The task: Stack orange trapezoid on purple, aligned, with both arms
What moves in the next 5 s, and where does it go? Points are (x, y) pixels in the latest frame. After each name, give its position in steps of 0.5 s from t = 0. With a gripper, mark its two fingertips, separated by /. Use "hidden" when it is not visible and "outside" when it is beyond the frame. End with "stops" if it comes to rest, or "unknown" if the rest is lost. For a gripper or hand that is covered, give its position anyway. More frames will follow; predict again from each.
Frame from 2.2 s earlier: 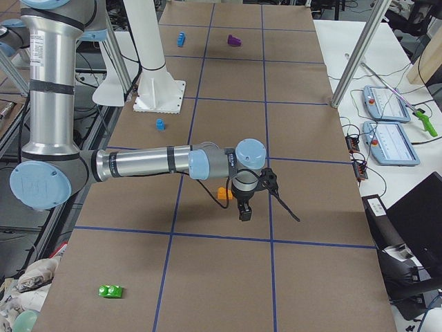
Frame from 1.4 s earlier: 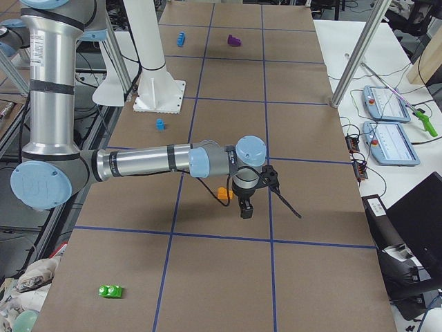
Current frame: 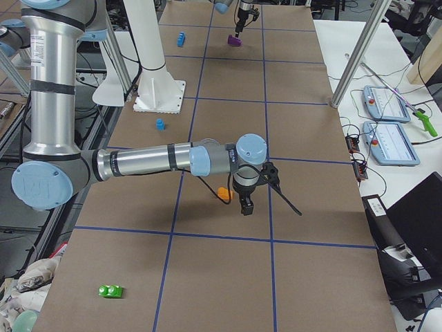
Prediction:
purple trapezoid block: (234, 41) (234, 41) (234, 41) (236, 42) (239, 52) (239, 73) (240, 85) (240, 97) stops
robot's left gripper: (240, 32)/(236, 37) (236, 37)/(231, 43) (233, 38)/(230, 42) (232, 39)/(231, 42) (237, 56)/(236, 58) (236, 77)/(235, 81) (237, 91)/(236, 95) (237, 96)/(236, 99) (237, 96)/(236, 100) (237, 96)/(237, 100) (240, 90)/(240, 98)
robot's right gripper: (238, 190)/(244, 212) (240, 190)/(247, 211) (241, 189)/(248, 210) (242, 187)/(249, 208) (240, 185)/(248, 207) (240, 184)/(248, 205) stops

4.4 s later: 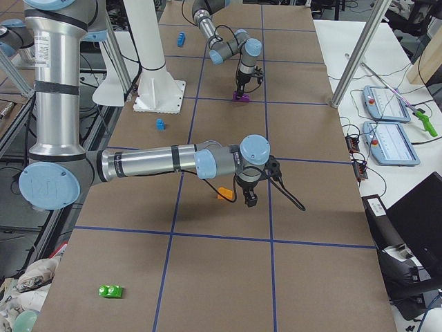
orange trapezoid block: (225, 194) (225, 194) (225, 194) (225, 194) (225, 194) (225, 194) (225, 194) (230, 178) (238, 154) (246, 129) (243, 113)
robot's left gripper: (237, 96)/(236, 100) (239, 92)/(239, 99) (245, 81)/(244, 90) (246, 80)/(246, 88) (246, 79)/(246, 88) (246, 79)/(247, 87) (246, 79)/(246, 87) (246, 78)/(247, 87) (247, 71)/(247, 79) (247, 50)/(245, 57) (251, 30)/(247, 38)
robot's right gripper: (240, 181)/(247, 202) (240, 181)/(247, 202) (238, 178)/(242, 197) (234, 185)/(234, 203) (230, 183)/(230, 201) (226, 187)/(226, 204) (224, 188)/(224, 204) (223, 191)/(223, 198) (235, 167)/(236, 174) (246, 132)/(247, 138) (234, 96)/(234, 101)

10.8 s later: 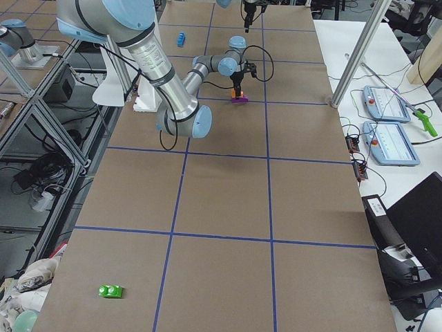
robot's left gripper: (250, 26)/(246, 33) (251, 21)/(247, 28) (254, 7)/(250, 12) outside/(252, 4) outside/(251, 2) outside/(252, 1) outside stops
robot's right gripper: (236, 88)/(238, 99) (239, 80)/(241, 92) (247, 111)/(249, 125) (250, 166)/(253, 185) (244, 201)/(245, 224) (240, 206)/(241, 230) (240, 207)/(241, 231) stops

